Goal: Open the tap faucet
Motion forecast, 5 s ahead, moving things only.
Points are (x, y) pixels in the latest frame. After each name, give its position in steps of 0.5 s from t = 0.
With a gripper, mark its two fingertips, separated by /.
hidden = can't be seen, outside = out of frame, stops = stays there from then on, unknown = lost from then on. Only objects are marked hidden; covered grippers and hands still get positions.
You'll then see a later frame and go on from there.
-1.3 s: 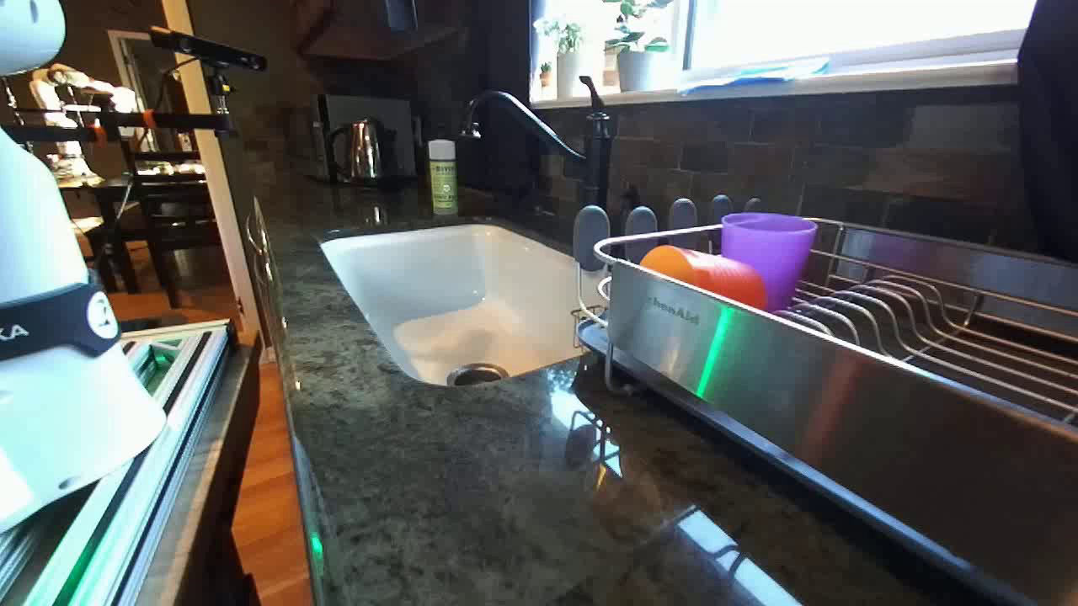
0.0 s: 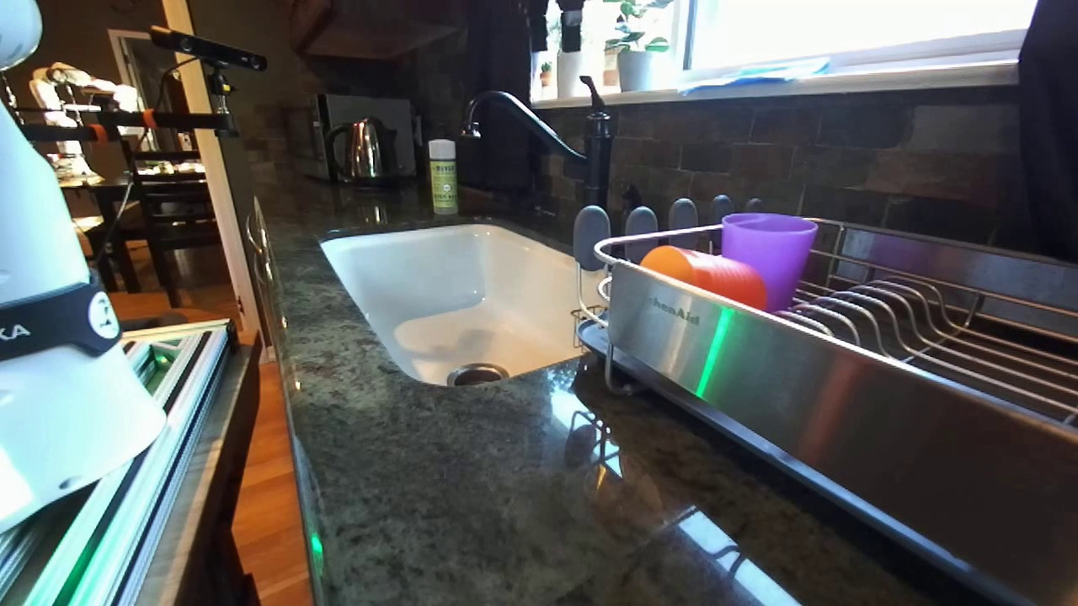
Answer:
black robot gripper: (537, 50)/(573, 50) (565, 34)/(601, 35) (552, 45)/(591, 59) (561, 44)/(586, 57) (570, 42)/(581, 54) (587, 61)/(592, 72) (586, 74)/(591, 86) (583, 79)/(588, 91) (583, 74)/(588, 84) (589, 68)/(594, 77) (583, 34)/(588, 42)

